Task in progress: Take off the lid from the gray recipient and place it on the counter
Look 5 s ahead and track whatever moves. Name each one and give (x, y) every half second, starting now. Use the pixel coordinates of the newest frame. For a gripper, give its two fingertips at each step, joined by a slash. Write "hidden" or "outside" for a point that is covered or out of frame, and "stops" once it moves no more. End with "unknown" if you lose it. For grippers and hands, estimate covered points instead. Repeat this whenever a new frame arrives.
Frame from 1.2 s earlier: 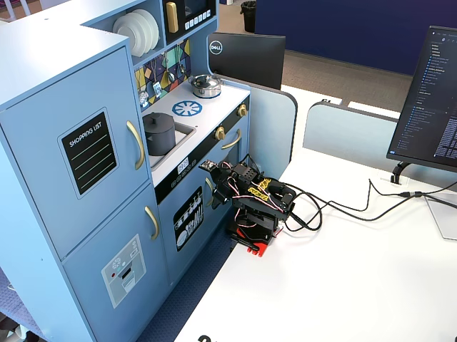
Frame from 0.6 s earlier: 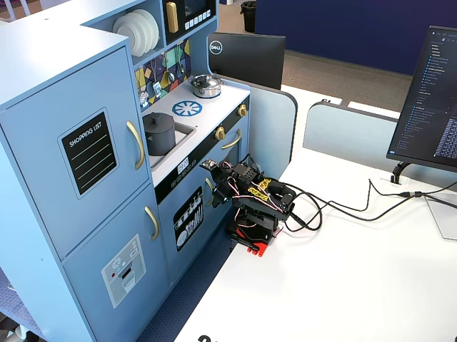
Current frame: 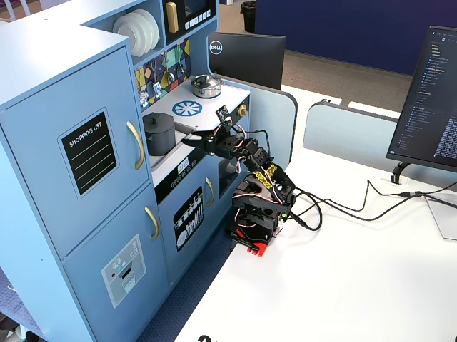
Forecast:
gray pot lid: (158, 123) (158, 123) (158, 123) (158, 123) (158, 123) (158, 119) (158, 109) (175, 111) (191, 113) (201, 115) (200, 116)
black robot gripper: (181, 141)/(183, 139) (172, 136)/(178, 131) (163, 131)/(173, 124) (154, 126)/(166, 117) (148, 124)/(157, 117) (147, 119)/(152, 115) (151, 108)/(154, 105) (169, 109)/(172, 107) (186, 110)/(189, 109) (196, 113)/(200, 111) (195, 114)/(202, 112)

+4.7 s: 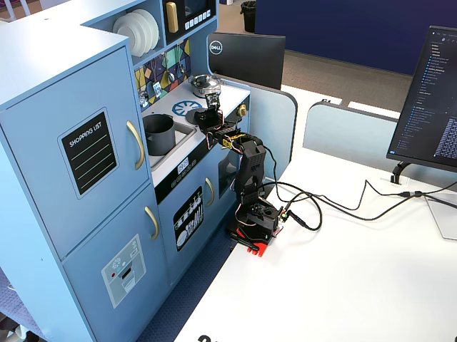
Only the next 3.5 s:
black robot gripper: (196, 114)/(199, 113) (195, 115)/(204, 111) (198, 115)/(208, 110) (199, 140)/(205, 136) (199, 165)/(202, 162) (204, 204)/(204, 202) (212, 211)/(211, 209) (212, 211)/(211, 209)

